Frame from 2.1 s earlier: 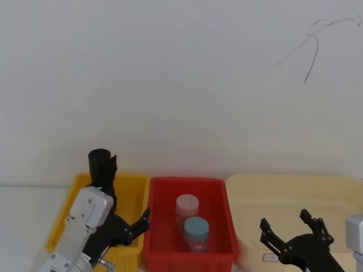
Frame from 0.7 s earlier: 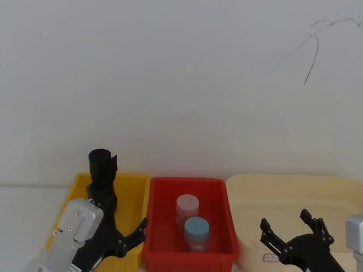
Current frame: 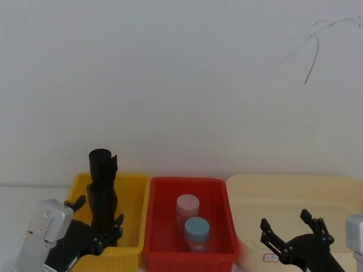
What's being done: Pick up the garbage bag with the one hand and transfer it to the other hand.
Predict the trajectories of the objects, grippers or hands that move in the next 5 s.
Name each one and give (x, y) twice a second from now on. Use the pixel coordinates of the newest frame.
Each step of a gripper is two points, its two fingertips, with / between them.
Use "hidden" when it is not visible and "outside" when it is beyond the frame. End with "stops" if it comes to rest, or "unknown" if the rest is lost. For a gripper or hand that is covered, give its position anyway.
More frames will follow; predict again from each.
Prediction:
black garbage bag roll: (103, 214) (103, 214) (103, 214) (103, 214) (104, 214) (113, 207) (128, 180) (147, 157) (171, 148) (197, 152) (221, 162)
robot's left gripper: (81, 199)/(117, 218) (74, 203)/(110, 218) (79, 195)/(114, 208) (85, 191)/(116, 201) (98, 189)/(114, 195) (111, 181)/(123, 187) (128, 152)/(139, 161) (149, 128)/(159, 139) (172, 120)/(182, 130) (200, 124)/(209, 133) (224, 133)/(234, 143)

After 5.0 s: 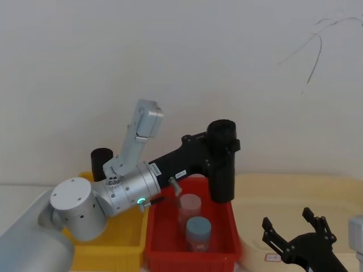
black garbage bag roll: (221, 162) (226, 163) (231, 165) (237, 166) (238, 166) (238, 166) (236, 166) (235, 166) (236, 166) (238, 165) (240, 164)
robot's left gripper: (224, 133)/(234, 143) (235, 136)/(245, 146) (240, 137)/(250, 146) (243, 136)/(252, 146) (245, 137)/(254, 147) (244, 136)/(253, 146) (243, 138)/(252, 147) (242, 138)/(251, 148) (240, 137)/(249, 146) (239, 135)/(248, 144) (237, 131)/(252, 146)
robot's right gripper: (261, 223)/(299, 212) (246, 223)/(283, 207) (218, 225)/(254, 206) (216, 215)/(251, 199) (222, 208)/(258, 195) (221, 206)/(257, 193) (220, 202)/(255, 190) (219, 200)/(254, 188) (217, 197)/(247, 188) (221, 193)/(242, 187) (223, 192)/(243, 186)

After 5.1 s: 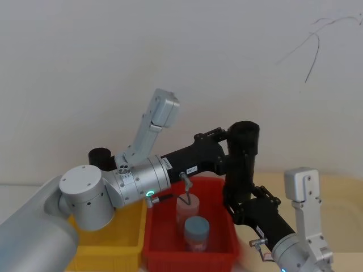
black garbage bag roll: (240, 164) (252, 173) (266, 173) (277, 175) (284, 182) (291, 189) (297, 193) (299, 194) stops
robot's left gripper: (236, 130)/(253, 147) (232, 127)/(256, 150) (230, 127)/(253, 150) (225, 125)/(248, 148) (203, 120)/(227, 141) (171, 115)/(197, 134) (152, 118)/(178, 136) (137, 127)/(163, 144) (129, 134)/(156, 151) (126, 136)/(153, 153) (126, 137)/(152, 154)
robot's right gripper: (223, 191)/(244, 186) (228, 188)/(249, 183) (239, 181)/(259, 177) (257, 176)/(277, 173) (275, 178)/(299, 176) (286, 181)/(321, 179) (282, 180)/(318, 176) (258, 197)/(293, 188) (219, 221)/(252, 206) (194, 228)/(227, 210) (180, 234)/(211, 216)

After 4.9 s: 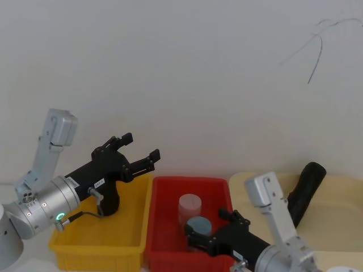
black garbage bag roll: (301, 195) (302, 196) (310, 205) (329, 224) (326, 222) stops
toothpick jar with blue lid: (199, 235) (199, 235) (196, 235) (198, 233) (204, 231) (210, 221) (223, 197) (248, 188) (276, 206) (259, 202) (254, 201)
robot's right gripper: (182, 232)/(214, 215) (177, 235)/(208, 217) (181, 231)/(212, 215) (183, 232)/(213, 217) (191, 230)/(211, 220) (194, 222)/(214, 212) (205, 192)/(226, 184) (240, 167)/(263, 162) (271, 166)/(296, 163) (278, 166)/(313, 163) (271, 157)/(306, 154)

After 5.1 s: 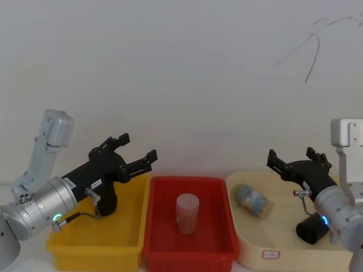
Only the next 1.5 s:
robot's left gripper: (125, 137)/(152, 154) (125, 148)/(153, 166) (121, 172)/(152, 191) (114, 188)/(148, 208)
robot's right gripper: (269, 155)/(304, 152) (269, 165)/(305, 161) (268, 186)/(305, 179) (264, 209)/(302, 201)

